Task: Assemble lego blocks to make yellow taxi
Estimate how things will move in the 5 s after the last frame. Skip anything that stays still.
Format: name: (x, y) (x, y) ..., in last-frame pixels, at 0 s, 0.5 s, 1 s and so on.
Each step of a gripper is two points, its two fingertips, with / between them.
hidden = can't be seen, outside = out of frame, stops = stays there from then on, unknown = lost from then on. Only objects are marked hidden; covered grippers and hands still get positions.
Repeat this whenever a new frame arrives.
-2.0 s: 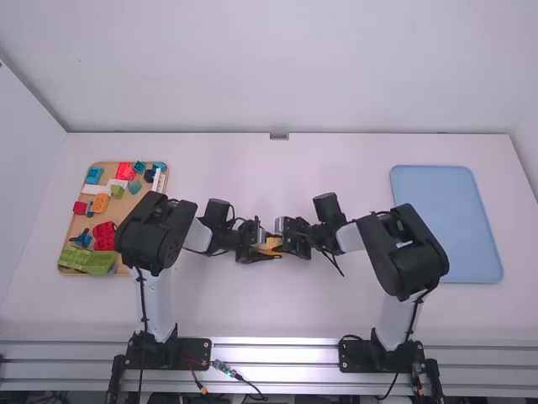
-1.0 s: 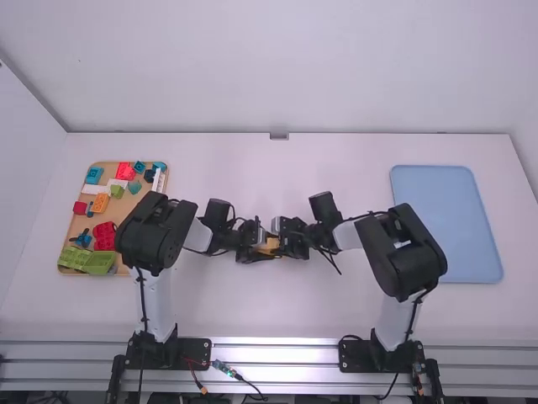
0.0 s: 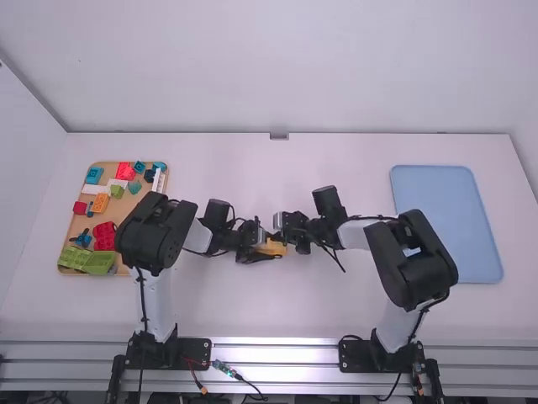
robot's left gripper: (274, 238)/(274, 257) (273, 237)/(274, 255) (273, 236)/(273, 254) (274, 237)/(273, 255) (273, 231)/(273, 261) (259, 233)/(262, 264) (190, 206)/(211, 229) (127, 202)/(162, 198) (89, 199)/(124, 195) (77, 190)/(111, 195) (75, 189)/(107, 193)
robot's right gripper: (272, 238)/(272, 238) (273, 239)/(273, 239) (270, 239)/(270, 239) (281, 237)/(282, 223) (297, 231)/(309, 200) (298, 230)/(310, 199) (298, 224)/(311, 193) (298, 221)/(311, 190) (300, 214)/(315, 185) stops

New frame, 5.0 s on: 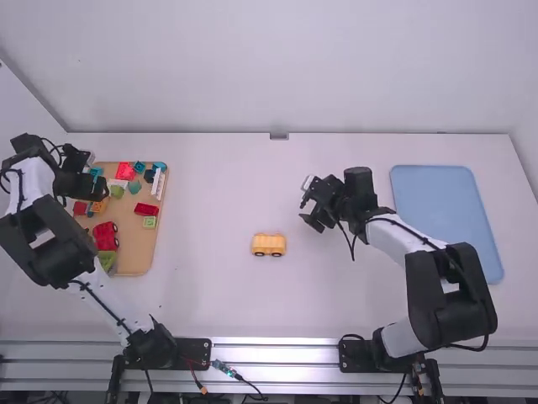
robot's left gripper: (75, 189)/(107, 193) (82, 202)/(111, 205) (86, 202)/(113, 204) (83, 206)/(112, 206) (84, 203)/(113, 203) (86, 200)/(110, 200) (90, 204)/(115, 206) (94, 206)/(112, 208) (93, 205)/(112, 206) (96, 205)/(115, 206) (96, 207)/(110, 207)

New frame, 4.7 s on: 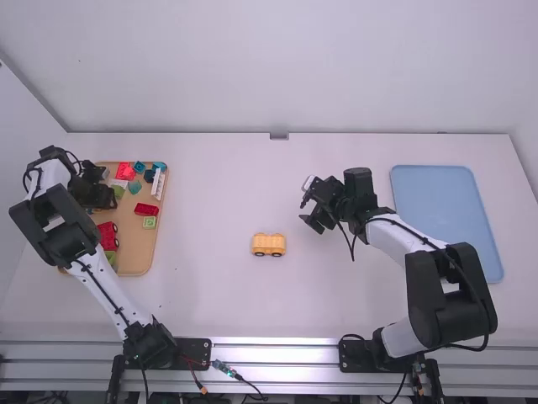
orange-yellow lego brick: (99, 203) hidden hidden (101, 199) (100, 195) (103, 175) (160, 150) (219, 175) (242, 192) (254, 200) (261, 201)
robot's left gripper: (96, 205)/(116, 206) (96, 207)/(109, 207) (98, 207)/(107, 207) (96, 208)/(100, 209) (94, 207)/(100, 207) (96, 183)/(102, 182) (151, 148)/(157, 149) (220, 184)/(224, 188) (242, 200)/(245, 205) (250, 201)/(252, 207) (264, 204)/(265, 211)
robot's right gripper: (301, 215)/(317, 186) (301, 215)/(317, 186) (301, 216)/(317, 187) (301, 214)/(317, 186) (301, 214)/(317, 186) (299, 206)/(317, 179) (296, 203)/(314, 176) (280, 194)/(295, 164) (265, 207)/(270, 173) (264, 212)/(266, 181) (263, 211)/(263, 188)

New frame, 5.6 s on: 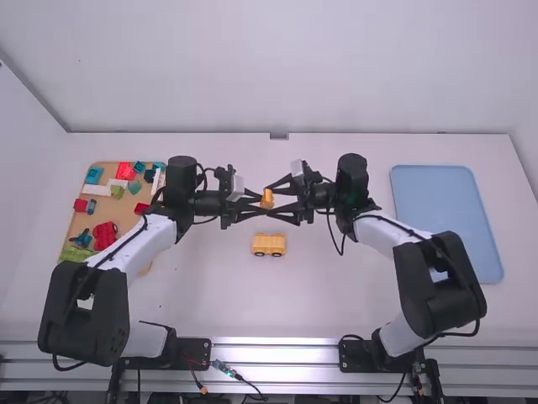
orange-yellow lego brick: (267, 199) (267, 199) (267, 199) (267, 199) (267, 199) (268, 199) (268, 199) (269, 199) (279, 197) (291, 194) hidden
robot's left gripper: (266, 200)/(266, 207) (266, 200)/(266, 207) (266, 199)/(266, 206) (266, 199)/(267, 206) (266, 199)/(267, 206) (266, 199)/(267, 206) (267, 200)/(267, 207) (267, 199)/(268, 210) (265, 185)/(269, 220) (252, 189)/(264, 216) (240, 176)/(251, 209)
robot's right gripper: (267, 212)/(266, 190) (267, 210)/(266, 187) (268, 210)/(269, 189) (269, 207)/(269, 191) (269, 204)/(269, 193) (269, 209)/(269, 190) (266, 210)/(266, 194) (266, 206)/(267, 195) (268, 206)/(268, 195) (290, 192)/(292, 185) (303, 207)/(307, 198)

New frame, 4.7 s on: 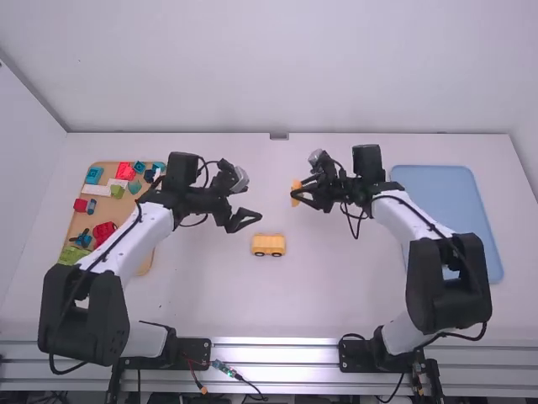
orange-yellow lego brick: (296, 193) hidden hidden hidden (319, 250) (316, 249) (313, 248) stops
robot's left gripper: (246, 189)/(260, 216) (235, 173)/(246, 207) (234, 181)/(239, 217) (234, 178)/(240, 213) (233, 178)/(240, 214) (233, 180)/(240, 216) (233, 180)/(240, 216) (234, 179)/(240, 214) (234, 173)/(241, 209) (236, 170)/(241, 207) (241, 175)/(246, 212)
robot's right gripper: (292, 193)/(296, 187) (312, 218)/(314, 209) (326, 239)/(325, 230) (320, 246)/(319, 237) (314, 255)/(313, 247) (309, 248)/(308, 239) (309, 250)/(308, 236) (312, 261)/(308, 231) (319, 232)/(320, 198) (337, 223)/(341, 189) (322, 230)/(322, 196)

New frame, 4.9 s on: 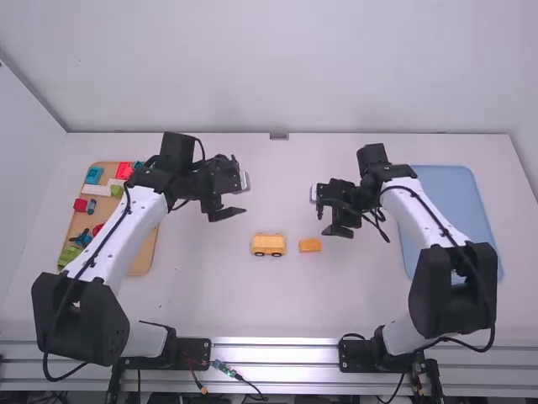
robot's left gripper: (239, 173)/(244, 209) (254, 201)/(255, 238) (257, 213)/(261, 248) (261, 217)/(262, 251) (264, 214)/(265, 248) (264, 213)/(265, 247) (264, 213)/(265, 247) (264, 213)/(265, 247) (264, 214)/(265, 248) (264, 221)/(265, 253) (267, 227)/(267, 259)
robot's right gripper: (324, 232)/(323, 198) (315, 244)/(315, 210) (310, 253)/(309, 218) (308, 252)/(311, 219) (308, 258)/(309, 226) (307, 255)/(307, 227) (306, 253)/(307, 226) (306, 254)/(307, 233) (307, 249)/(307, 238) stops

